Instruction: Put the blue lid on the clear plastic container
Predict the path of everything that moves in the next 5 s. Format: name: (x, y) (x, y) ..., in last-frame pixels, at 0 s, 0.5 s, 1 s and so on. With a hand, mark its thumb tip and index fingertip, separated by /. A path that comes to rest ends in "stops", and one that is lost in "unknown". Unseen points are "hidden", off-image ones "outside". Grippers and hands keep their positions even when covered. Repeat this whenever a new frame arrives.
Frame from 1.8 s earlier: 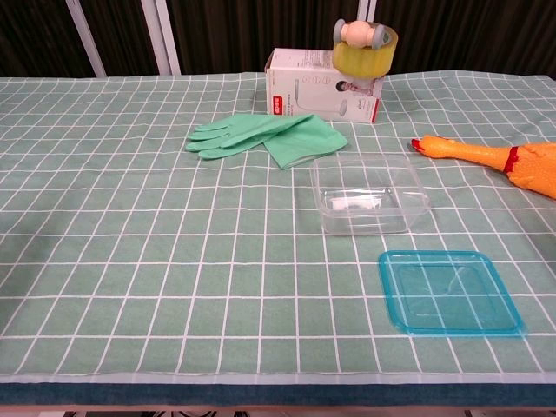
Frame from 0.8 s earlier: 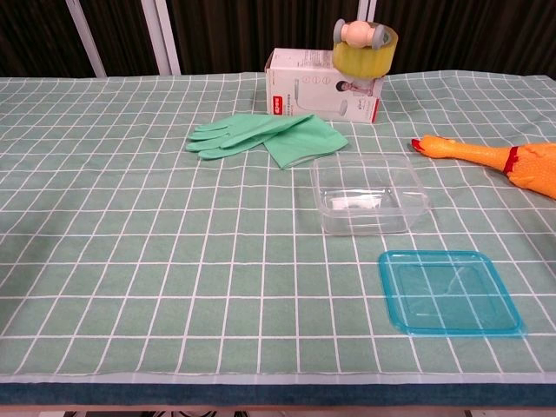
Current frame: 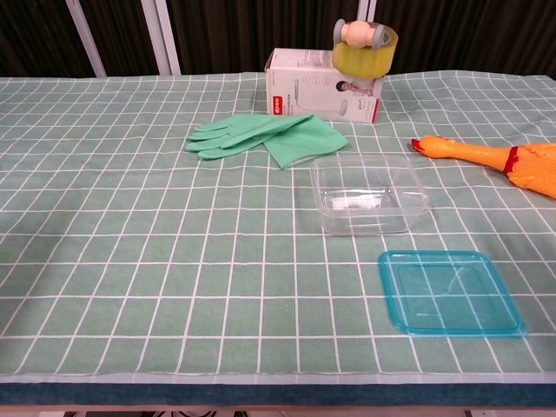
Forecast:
robot hand with orange thumb tip: outside (540, 326)/(487, 205) (493, 329)/(454, 212) (477, 339)/(455, 230) (461, 343)/(445, 240) (452, 345)/(436, 246) (448, 342)/(432, 249) (449, 342)/(432, 249) (448, 343)/(432, 250) stops

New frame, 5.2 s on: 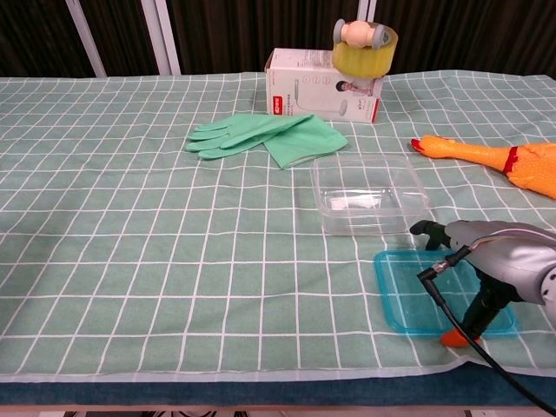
blue plastic lid: (444, 292) (438, 290) (444, 284) (480, 248) (503, 175) (465, 146) (421, 151) (391, 160) (369, 167) (362, 174) (365, 179)
robot hand with orange thumb tip: (443, 340)/(428, 248) (440, 338)/(422, 245) (446, 332)/(426, 239) (486, 299)/(462, 202) (516, 219)/(486, 131) (479, 183)/(442, 110) (430, 184)/(402, 120) (394, 192)/(378, 132) (370, 199)/(357, 137) (361, 206)/(349, 143) (364, 211)/(352, 148)

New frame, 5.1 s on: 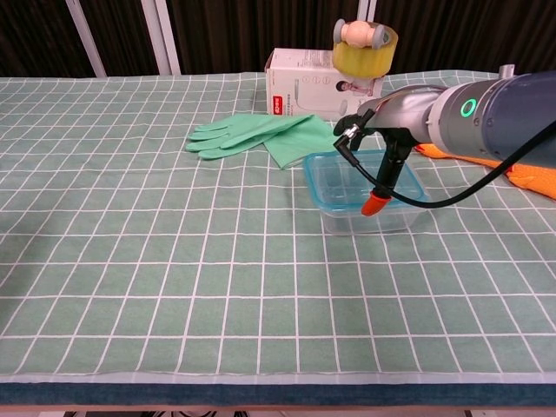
robot hand with orange thumb tip: (365, 212)/(354, 149) (367, 211)/(356, 148) (369, 212)/(357, 149) (367, 214)/(356, 151) (366, 215)/(355, 151) (365, 215)/(353, 151) (366, 216)/(355, 151) (370, 216)/(358, 151) (375, 210)/(354, 145) (389, 188)/(362, 121) (401, 149)/(384, 104)

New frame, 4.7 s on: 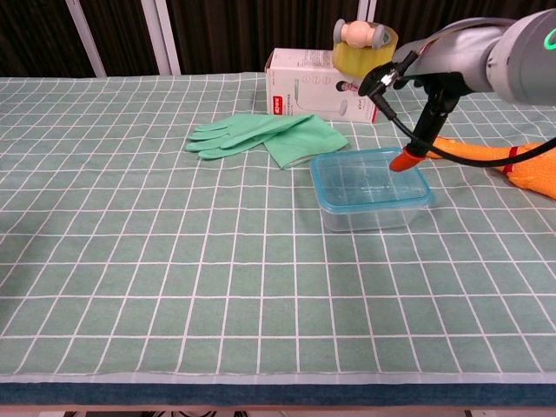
robot hand with orange thumb tip: (393, 168)/(367, 97) (406, 139)/(393, 108) (413, 132)/(412, 121) (415, 149)/(418, 141) (408, 172)/(410, 165) (406, 183)/(408, 176) (409, 189)/(412, 183) (412, 193)/(415, 186) (413, 195)/(415, 188) (408, 199)/(410, 192) (403, 187)/(405, 180)

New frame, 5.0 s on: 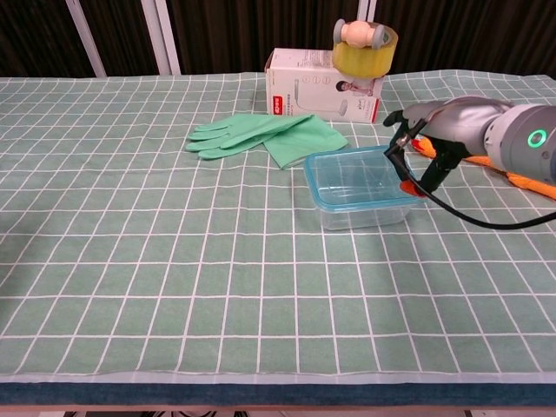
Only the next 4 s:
robot hand with orange thumb tip: (402, 186)/(405, 179) (401, 116)/(405, 109) (387, 129)/(391, 123) (383, 142)/(387, 135) (385, 151)/(388, 144) (385, 155)/(388, 149) (383, 158)/(386, 152) (382, 161)/(384, 155) (392, 127)/(390, 101)

